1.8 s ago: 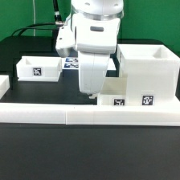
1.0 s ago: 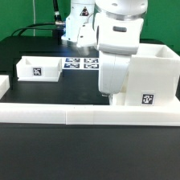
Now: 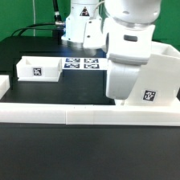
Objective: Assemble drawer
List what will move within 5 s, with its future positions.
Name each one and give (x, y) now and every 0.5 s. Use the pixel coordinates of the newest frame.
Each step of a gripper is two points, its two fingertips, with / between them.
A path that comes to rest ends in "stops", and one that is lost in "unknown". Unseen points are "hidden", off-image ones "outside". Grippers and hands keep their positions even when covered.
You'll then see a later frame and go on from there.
white drawer cabinet: (153, 72) (151, 73) (149, 73) stops
gripper: (110, 91)/(111, 69) (108, 90)/(108, 67) (83, 71)/(84, 54) (81, 59)/(84, 48) (79, 62)/(85, 51) (51, 54)/(69, 49) (47, 54)/(70, 51) (46, 65)/(70, 65) (48, 70)/(71, 70) (55, 70)/(64, 70) (58, 70)/(60, 70)

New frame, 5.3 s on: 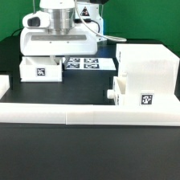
white upper drawer with knob: (41, 69) (59, 64) (65, 63) (65, 64) (65, 63) (64, 62) (65, 63) (70, 65) (75, 68) (83, 71) (86, 71)
gripper: (60, 70)/(61, 70) (79, 63)/(81, 63) (82, 62)/(83, 61) (82, 62)/(84, 62) (83, 63)/(84, 63) (83, 61)/(85, 61) (84, 61)/(85, 61) (83, 61)/(85, 60) (82, 61)/(83, 60) (77, 65)/(77, 64) (75, 65)/(75, 65)

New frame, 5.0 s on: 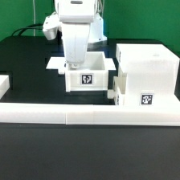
white upper drawer with knob: (86, 71) (85, 71) (87, 72) (91, 74) (98, 76) (103, 76) (103, 76) (108, 76) (111, 76) stops
gripper: (75, 65)/(75, 65) (75, 66)/(75, 65) (75, 67)/(75, 67) (77, 69)/(77, 69) (85, 71)/(85, 71) (90, 72)/(90, 71) (90, 72)/(90, 71) (96, 73)/(96, 72) (98, 73)/(98, 71) (98, 71)/(97, 61) (81, 53)/(81, 44)

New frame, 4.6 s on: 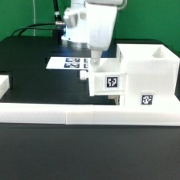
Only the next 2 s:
white upper drawer with knob: (110, 76) (110, 76) (112, 76) (117, 76) (130, 76)
gripper: (97, 66)/(96, 57) (80, 54)/(80, 44) (70, 67)/(67, 55) (76, 74)/(76, 61) (104, 78)/(103, 64)

